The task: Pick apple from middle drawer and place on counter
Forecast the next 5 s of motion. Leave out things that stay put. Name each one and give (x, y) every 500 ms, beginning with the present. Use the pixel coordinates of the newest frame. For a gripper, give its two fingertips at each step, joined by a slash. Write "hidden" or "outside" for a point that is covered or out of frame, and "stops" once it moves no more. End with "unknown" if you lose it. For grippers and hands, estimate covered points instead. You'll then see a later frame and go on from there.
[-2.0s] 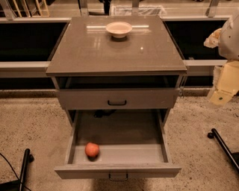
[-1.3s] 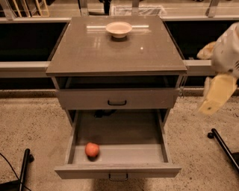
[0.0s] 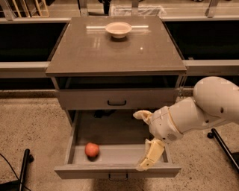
red apple: (92, 150) (92, 150) (92, 150) (92, 150) (92, 150) (92, 150) (92, 150) (90, 149) (84, 147) (82, 148) (82, 148)
robot gripper with yellow fingers: (134, 115)/(137, 169) (104, 127)/(110, 175) (90, 138)/(96, 184) (94, 136)/(98, 179) (104, 130)/(106, 166) (103, 130)/(103, 157) (102, 130)/(99, 148) (97, 132)/(94, 147) (91, 136)/(89, 152) (85, 136)/(85, 156) (83, 136)/(83, 158)

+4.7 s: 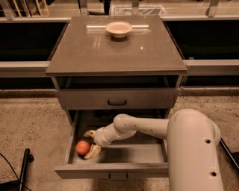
red apple: (83, 148) (81, 148) (80, 148) (80, 147) (79, 146) (79, 146) (79, 146) (79, 143) (83, 144) (87, 150) (86, 158)
robot gripper with yellow fingers: (84, 135)/(84, 158) (83, 137)/(83, 158) (82, 138)/(82, 156) (82, 140)/(81, 154) (80, 139)/(79, 153) (79, 138)/(79, 153) (78, 138)/(78, 153) (77, 135)/(77, 151) (75, 137)/(74, 149) (73, 141)/(73, 148) (73, 144)/(74, 147)

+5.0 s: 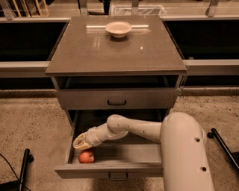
red apple: (86, 158) (88, 156) (90, 156) (91, 157) (96, 157) (103, 156) (110, 155) (110, 156) stops
robot gripper with yellow fingers: (73, 144)/(74, 147) (77, 144)/(78, 147) (81, 141)/(82, 152) (85, 135)/(85, 160) (87, 134)/(88, 163) (89, 134)/(90, 163) (90, 135)/(91, 164) (97, 130)/(96, 162) (102, 131)/(100, 162) (106, 131)/(104, 161) (106, 133)/(106, 160)

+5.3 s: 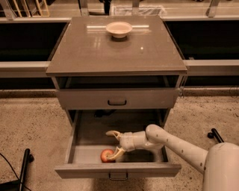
red apple: (108, 156) (99, 147) (89, 148) (91, 144) (90, 143) (89, 141) (90, 141) (88, 141) (88, 141) (89, 141) (91, 143)
robot gripper with yellow fingers: (106, 134)/(107, 159) (97, 136)/(102, 161) (92, 138)/(98, 162) (93, 136)/(96, 160) (93, 134)/(93, 158) (90, 132)/(89, 154) (85, 132)/(83, 148) (83, 134)/(81, 147) (82, 134)/(81, 147) (83, 134)/(83, 149) (83, 135)/(86, 154)

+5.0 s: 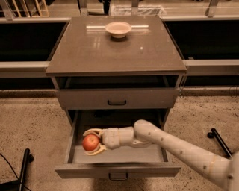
red apple: (91, 143) (105, 130) (119, 110) (131, 81) (143, 57) (141, 46) (140, 41) (133, 44) (127, 47) stops
robot gripper with yellow fingers: (83, 135)/(86, 154) (96, 122)/(100, 142) (109, 101)/(111, 122) (121, 72)/(122, 91) (136, 47)/(132, 62) (135, 36)/(129, 47) (134, 32)/(127, 41) (131, 37)/(120, 48) (129, 41)/(114, 56) (137, 42)/(116, 60) (150, 45)/(125, 70)

